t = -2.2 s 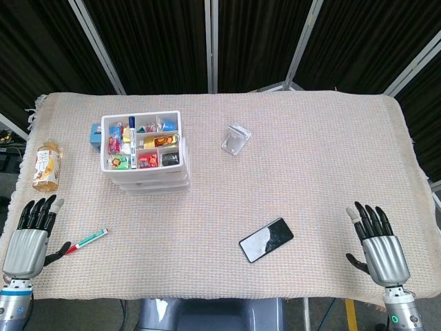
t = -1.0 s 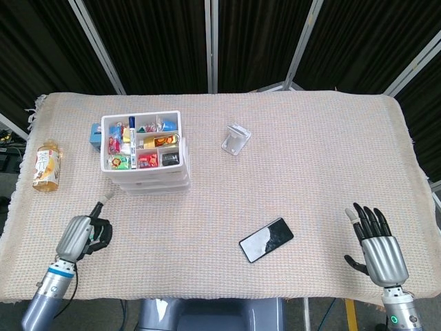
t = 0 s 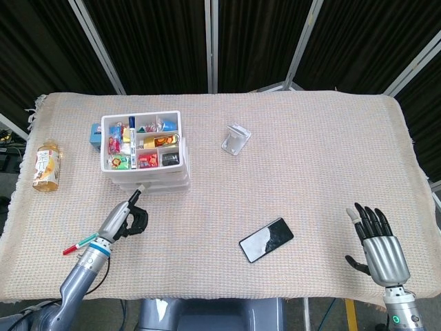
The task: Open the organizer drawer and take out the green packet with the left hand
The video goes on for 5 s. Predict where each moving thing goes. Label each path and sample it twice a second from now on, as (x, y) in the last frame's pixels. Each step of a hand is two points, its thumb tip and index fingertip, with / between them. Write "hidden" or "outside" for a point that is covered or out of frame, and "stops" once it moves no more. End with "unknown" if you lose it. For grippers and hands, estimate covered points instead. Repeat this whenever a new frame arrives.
clear plastic organizer drawer: (145, 154) (145, 154) (145, 154) (145, 154) (146, 160) (146, 167) (146, 169) (146, 169) (146, 169) (146, 170) (147, 177)
left robot hand: (143, 212)/(144, 185) (148, 208)/(152, 182) (149, 206)/(154, 180) (152, 205)/(157, 179) (154, 206)/(158, 183) (151, 213)/(155, 191) (144, 221)/(151, 198) (132, 221)/(137, 194) (125, 213)/(131, 188) (124, 209)/(133, 187) (126, 214)/(135, 196)

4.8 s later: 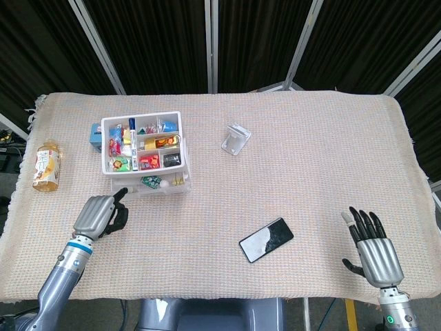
clear plastic organizer drawer: (147, 171) (147, 185) (147, 192) stops
small green packet: (151, 181) (152, 196) (152, 203) (151, 204) (151, 204) (151, 204) (151, 204) (151, 204) (152, 205) stops
left robot hand: (126, 209)/(134, 190) (127, 223)/(137, 206) (124, 229)/(135, 208) (120, 228)/(130, 197) (121, 227)/(125, 189) (125, 214)/(129, 186) (134, 208)/(139, 186) (142, 209)/(147, 190) (144, 212)/(151, 194) (147, 213)/(156, 197) (148, 212)/(155, 196)

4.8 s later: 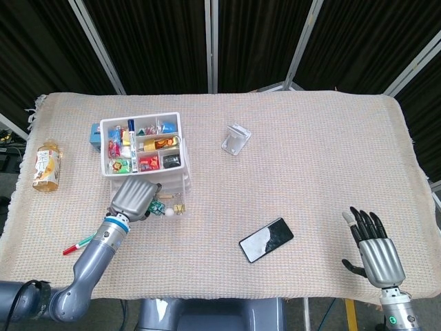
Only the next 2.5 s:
small green packet: (156, 207) (154, 205) (131, 204) (87, 205) (98, 204) (81, 179)
left robot hand: (149, 213)/(156, 197) (147, 211)/(153, 194) (125, 211)/(130, 193) (82, 212)/(84, 194) (87, 207)/(87, 190) (87, 214)/(85, 179)

